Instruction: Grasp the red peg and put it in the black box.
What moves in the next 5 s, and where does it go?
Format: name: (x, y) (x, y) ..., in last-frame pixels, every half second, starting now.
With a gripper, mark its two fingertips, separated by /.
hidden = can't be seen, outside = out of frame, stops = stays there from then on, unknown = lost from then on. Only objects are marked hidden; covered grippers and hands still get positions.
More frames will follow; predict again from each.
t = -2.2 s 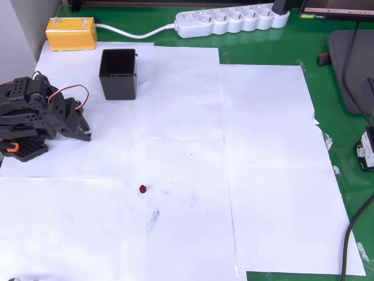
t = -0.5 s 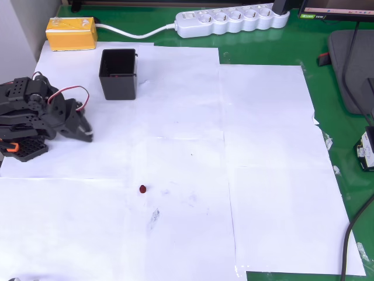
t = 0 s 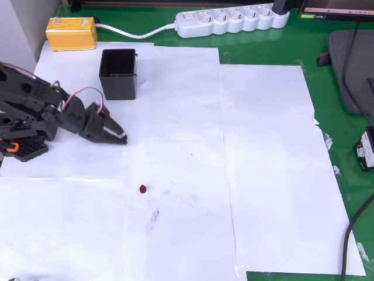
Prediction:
black robot gripper: (127, 143)/(127, 138) (131, 141)/(130, 136) (146, 140)/(144, 137) (141, 159)/(141, 154) (135, 174)/(140, 164) (129, 188)/(138, 173) (130, 192)/(145, 166) (133, 194)/(148, 166) (138, 196)/(152, 168) (142, 197)/(157, 169) (143, 196)/(156, 170)

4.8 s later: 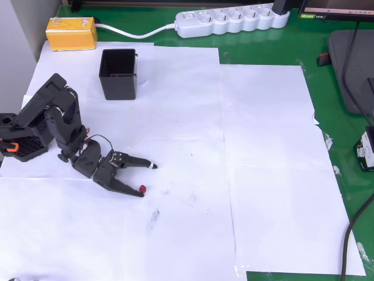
small red peg: (143, 189) (140, 189) (137, 189) (136, 188) (136, 188) (136, 188) (138, 187) (149, 178) (158, 163) (147, 131) (122, 91)
black robot gripper: (143, 196)/(157, 167) (144, 197)/(155, 175) (145, 197)/(153, 183) (143, 198)/(153, 180) (136, 194)/(148, 174) (135, 194)/(145, 177) (137, 192)/(141, 184) (148, 183)/(152, 175) (157, 168)/(161, 160) (144, 136)/(148, 128) (117, 94)/(123, 89)

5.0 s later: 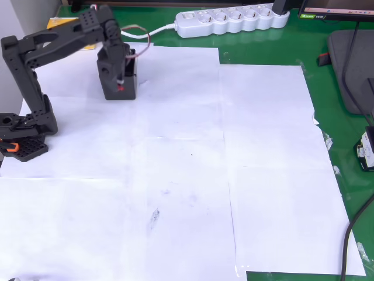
small red peg: (120, 88) (118, 66) (119, 62) hidden hidden hidden hidden hidden hidden hidden hidden
black robot gripper: (116, 91)/(122, 86) (114, 71)/(118, 65) (114, 67)/(119, 61) (112, 70)/(121, 47) (113, 71)/(120, 56) (116, 76)/(121, 71) (117, 97)/(121, 92) (110, 130)/(111, 125) (103, 134)/(103, 129) (91, 136)/(91, 131) (91, 136)/(91, 131)

